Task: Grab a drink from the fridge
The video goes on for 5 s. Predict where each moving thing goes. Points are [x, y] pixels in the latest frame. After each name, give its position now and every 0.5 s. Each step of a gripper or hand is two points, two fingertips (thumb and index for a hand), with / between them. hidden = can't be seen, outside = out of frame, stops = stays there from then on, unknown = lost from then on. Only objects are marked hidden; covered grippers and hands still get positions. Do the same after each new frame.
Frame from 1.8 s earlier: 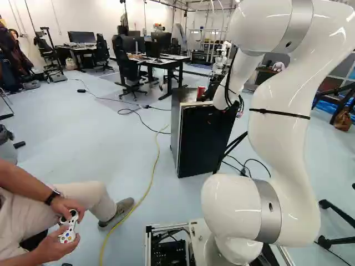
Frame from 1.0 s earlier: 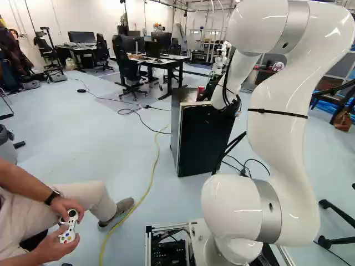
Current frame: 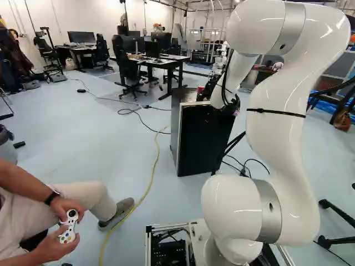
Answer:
robot's right gripper: [207, 121]/[219, 110] [207, 124]/[220, 113] [205, 126]/[220, 116] [199, 121]/[217, 115] [195, 112]/[214, 109] [197, 101]/[217, 102] [198, 98]/[218, 100] [197, 97]/[216, 98] [196, 95]/[215, 97] [195, 94]/[214, 95] [194, 93]/[212, 94]

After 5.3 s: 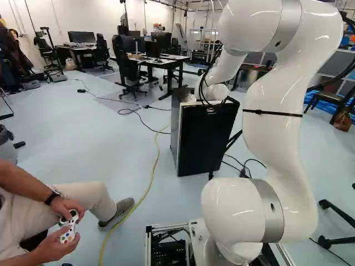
human hand on the left: [69, 227]/[78, 234] [70, 227]/[78, 234] [70, 227]/[78, 234] [69, 227]/[78, 234] [69, 228]/[78, 234] [67, 234]/[78, 234] [65, 237]/[78, 235] [68, 233]/[78, 235] [67, 233]/[78, 235] [65, 238]/[74, 238] [53, 248]/[60, 246]
human hand on the right: [70, 218]/[78, 222] [70, 218]/[78, 222] [70, 218]/[78, 222] [70, 219]/[78, 222] [70, 219]/[78, 222] [69, 220]/[79, 222] [68, 220]/[79, 222] [68, 220]/[79, 222] [68, 220]/[79, 223] [70, 222]/[76, 225] [62, 229]/[64, 232]
robot's right gripper: [194, 92]/[212, 93] [193, 90]/[211, 92] [193, 89]/[210, 90] [192, 87]/[210, 88] [192, 90]/[209, 92] [191, 90]/[208, 91] [191, 90]/[208, 91] [196, 90]/[202, 90] [196, 86]/[203, 87] stops

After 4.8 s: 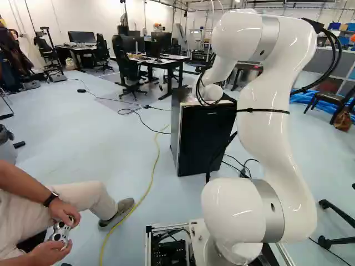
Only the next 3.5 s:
red cup: hidden hidden hidden hidden hidden [194, 109] [195, 117] [196, 120]
human hand on the left: [63, 244]/[70, 241] [36, 255]/[44, 254] [14, 259]/[21, 262] [7, 257]/[15, 259] [14, 247]/[22, 248] [23, 238]/[32, 239] [30, 241]/[39, 242] [32, 243]/[41, 244]
human hand on the right: [71, 224]/[73, 227] [47, 236]/[49, 239] [26, 244]/[26, 248] [17, 238]/[20, 245] [24, 228]/[25, 236] [34, 220]/[34, 227] [41, 223]/[42, 229] [43, 225]/[45, 231]
robot's right gripper: [197, 84]/[203, 84] [196, 84]/[202, 85] [194, 86]/[201, 86] [192, 90]/[200, 91] [191, 99]/[199, 99] [190, 108]/[199, 107] [190, 115]/[199, 114] [190, 118]/[199, 118]

